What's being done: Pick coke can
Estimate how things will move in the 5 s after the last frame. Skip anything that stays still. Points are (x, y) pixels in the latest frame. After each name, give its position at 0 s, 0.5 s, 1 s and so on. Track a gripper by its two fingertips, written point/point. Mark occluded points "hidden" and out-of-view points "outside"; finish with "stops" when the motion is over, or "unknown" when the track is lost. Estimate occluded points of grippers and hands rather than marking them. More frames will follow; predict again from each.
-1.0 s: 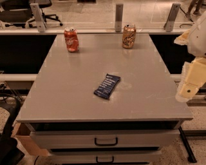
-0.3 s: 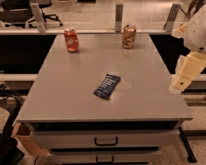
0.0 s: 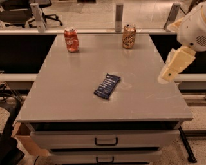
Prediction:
robot gripper: (161, 81)/(168, 28) (138, 70)/(154, 22) (112, 60)/(137, 20) (100, 50)/(131, 14) (86, 45)/(116, 11) (71, 44)/(99, 14) (64, 44)/(90, 15) (59, 43)/(82, 17) (56, 43)/(79, 18) (54, 44)/(77, 22) (53, 45)/(74, 26)

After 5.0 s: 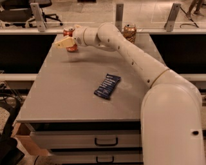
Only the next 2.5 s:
red coke can: (70, 40) (67, 40) (64, 41) (64, 41) (64, 36) (65, 29)
robot gripper: (53, 45)/(74, 26) (55, 43)/(67, 32) (55, 41)/(62, 34) (55, 41)/(61, 35) (55, 36)/(61, 30) (55, 29)/(61, 22)

